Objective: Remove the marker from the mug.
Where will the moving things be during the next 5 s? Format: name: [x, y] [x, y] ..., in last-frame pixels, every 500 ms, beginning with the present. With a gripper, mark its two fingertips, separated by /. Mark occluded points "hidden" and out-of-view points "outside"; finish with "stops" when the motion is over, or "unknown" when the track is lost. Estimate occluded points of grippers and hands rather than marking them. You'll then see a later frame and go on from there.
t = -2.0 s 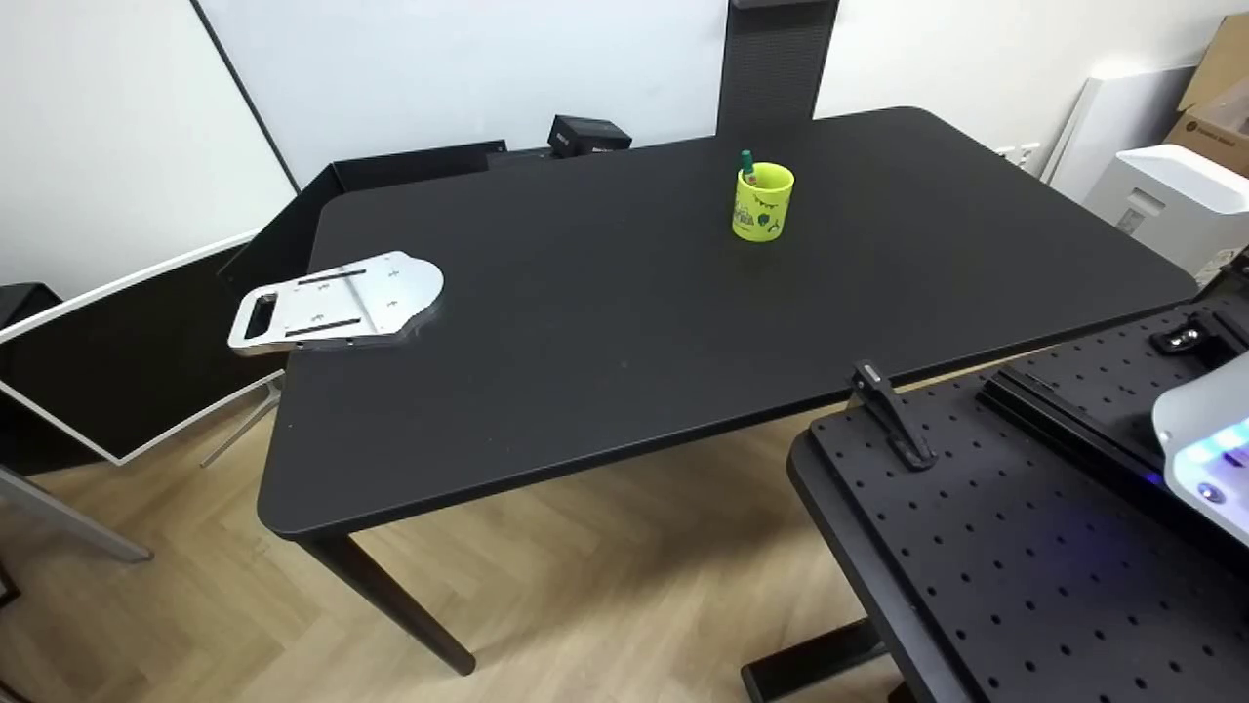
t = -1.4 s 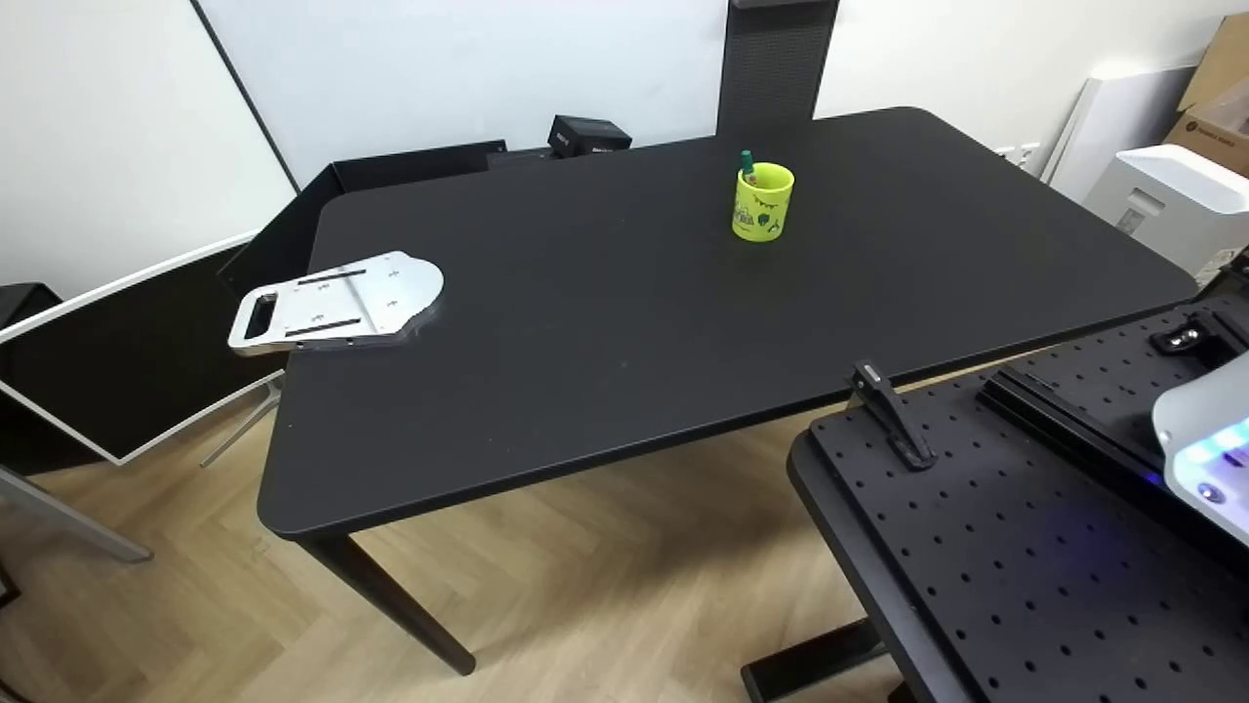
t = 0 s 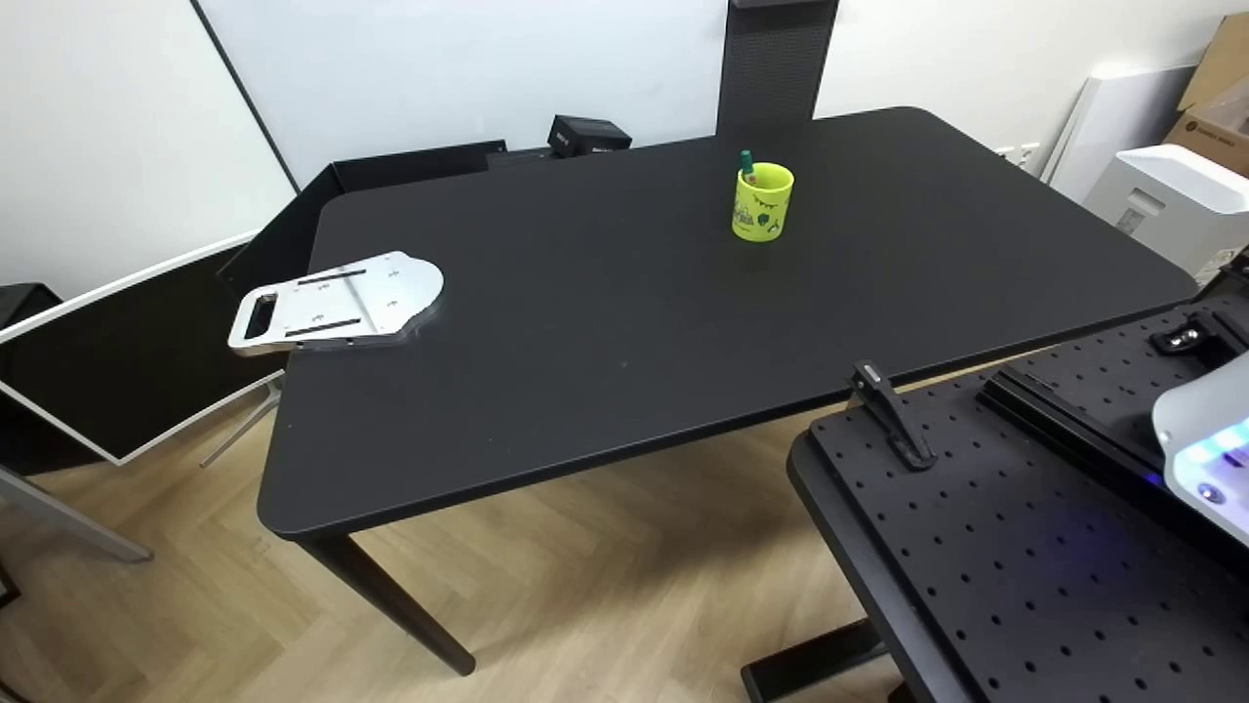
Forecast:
gripper: outside outside outside outside outside outside outside/[741, 7] outside/[742, 14] [771, 31]/[735, 56] [760, 58]/[725, 80] [750, 85]/[719, 106]

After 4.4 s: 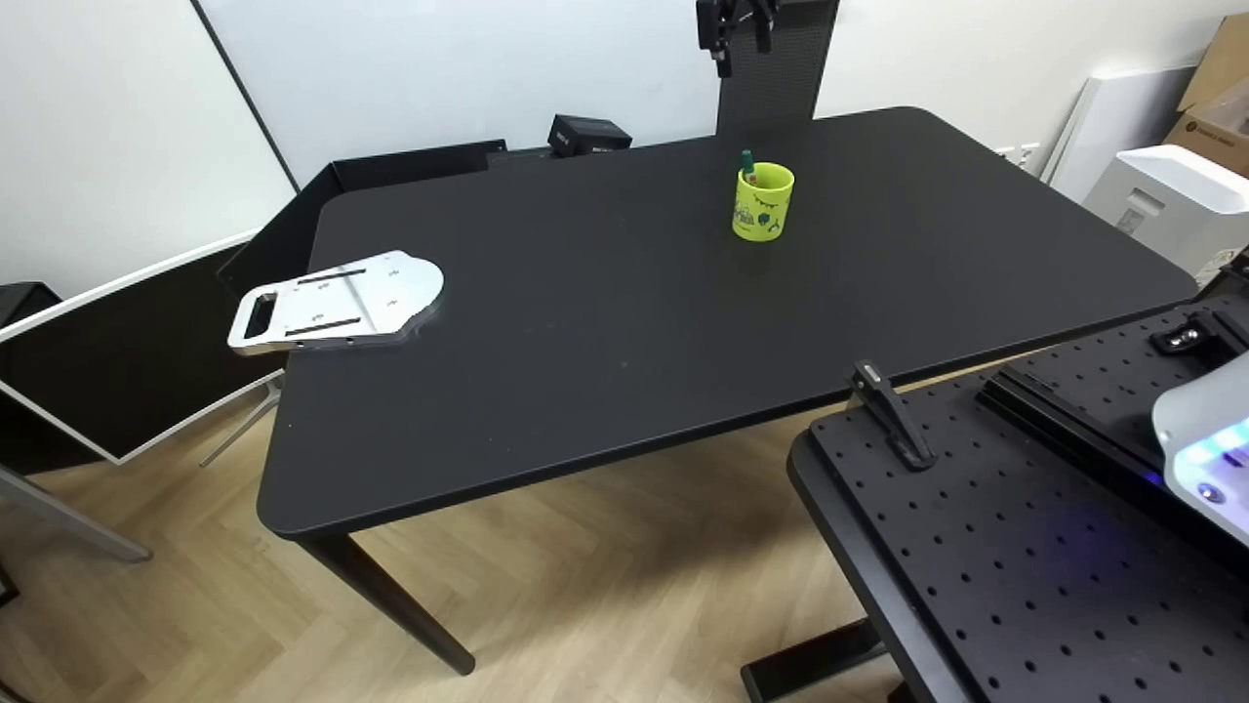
gripper: [763, 53]/[727, 76] [751, 80]/[719, 102] [750, 99]/[722, 121] [754, 108]/[728, 130] [756, 109]/[731, 130] [756, 109]/[731, 130] [754, 113]/[729, 134] [752, 125]/[727, 147] [753, 139]/[731, 158] [751, 153]/[737, 166] [748, 165]/[743, 170]

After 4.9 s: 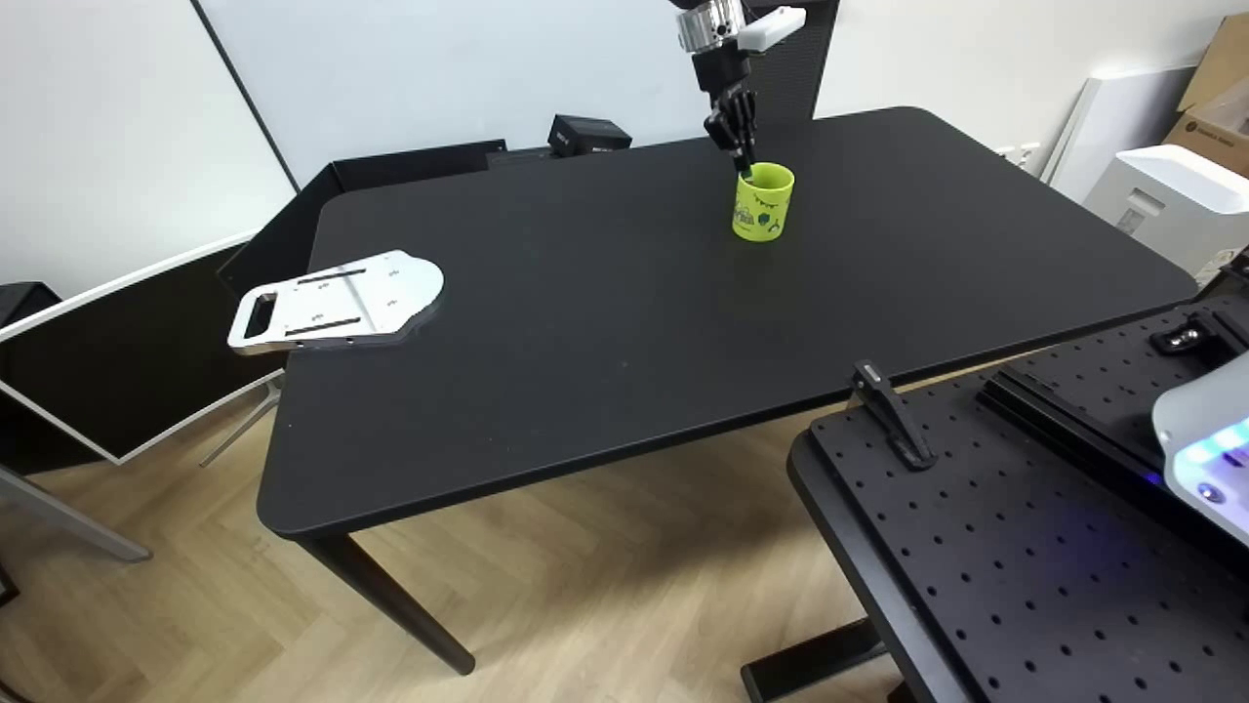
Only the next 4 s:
green marker: [753, 189] [757, 184] [769, 146] [805, 122] [855, 133] [881, 176] [891, 203] [888, 219] [886, 219]
gripper: [748, 165]/[743, 169] [753, 157]/[748, 161] [765, 117]/[759, 121] [800, 88]/[794, 92] [850, 104]/[843, 107] [877, 150]/[871, 153] [890, 178]/[883, 181] [890, 163]/[868, 171] [859, 118]/[825, 132]

